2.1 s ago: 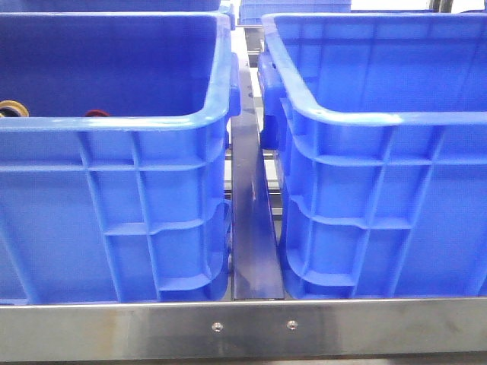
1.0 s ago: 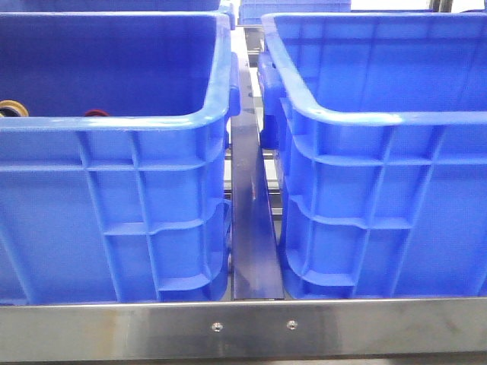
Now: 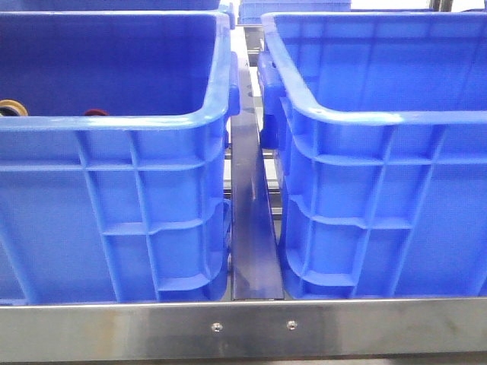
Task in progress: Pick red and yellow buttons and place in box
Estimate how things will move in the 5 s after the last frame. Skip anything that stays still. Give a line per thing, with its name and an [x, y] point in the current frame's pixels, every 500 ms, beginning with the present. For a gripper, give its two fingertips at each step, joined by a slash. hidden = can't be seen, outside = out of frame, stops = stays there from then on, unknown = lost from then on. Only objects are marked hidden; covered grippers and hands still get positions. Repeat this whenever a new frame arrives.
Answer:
yellow push button: [9, 116] [9, 116] hidden [11, 113] hidden hidden hidden hidden [144, 15] stops
left gripper: outside [0, 120]/[11, 116] [0, 146]/[18, 143] [0, 143]/[11, 140] outside outside outside outside [136, 47]/[159, 15] [139, 46]/[162, 14] [140, 45]/[163, 14]

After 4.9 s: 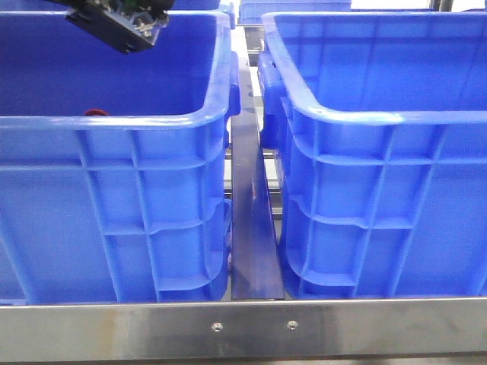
yellow push button: [147, 14] [148, 13] [148, 12] [237, 2] [365, 14] [380, 52] [397, 88] [392, 110] stops
left gripper: [140, 46]/[163, 14] [141, 45]/[164, 13] [142, 44]/[164, 12] [109, 24]/[194, 3] [111, 25]/[196, 4] [111, 25]/[196, 4] [111, 25]/[196, 4] [111, 25]/[196, 4] [111, 24]/[196, 3] outside outside
right gripper: outside outside outside outside outside [364, 27]/[393, 28] [378, 78]/[412, 80] [370, 99]/[405, 101] [375, 93]/[419, 97] outside outside

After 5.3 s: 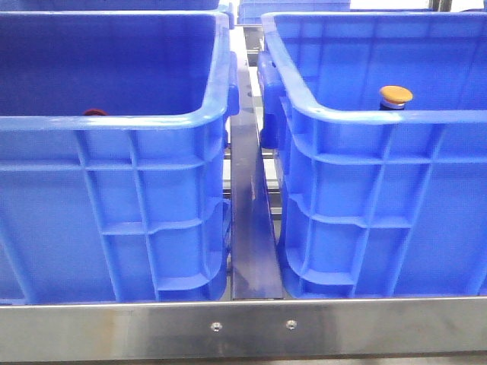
red push button: [94, 124] [94, 124] [94, 124] [95, 124] [102, 95] [128, 38] [200, 5] [238, 20] [240, 19] [241, 18] [262, 10]
left gripper: outside [5, 89]/[85, 86] [33, 129]/[104, 124] [56, 144]/[101, 139] [78, 122]/[104, 112] [112, 67]/[135, 49] [187, 26]/[210, 5] [226, 56]/[248, 24] [227, 56]/[250, 24] [228, 55]/[251, 23] [214, 41]/[266, 18]

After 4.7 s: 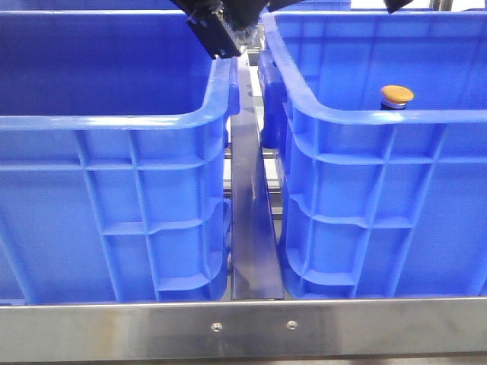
red push button: [242, 17] [275, 5] [414, 21] [475, 61] [478, 91] [475, 106] [474, 113] stops
left gripper: [229, 55]/[252, 23] [204, 31]/[276, 15] [205, 32]/[278, 15] [206, 32]/[279, 15] [206, 32]/[279, 15] [206, 31]/[280, 15] [206, 31]/[280, 14] [206, 31]/[280, 14] [191, 29]/[264, 11] [154, 25]/[225, 3] outside
right gripper: [255, 0]/[270, 8] outside [472, 2]/[485, 9] [472, 32]/[485, 37] [467, 66]/[485, 70] [460, 89]/[485, 93] [457, 100]/[485, 103] [460, 70]/[485, 73] [460, 35]/[485, 38] outside outside

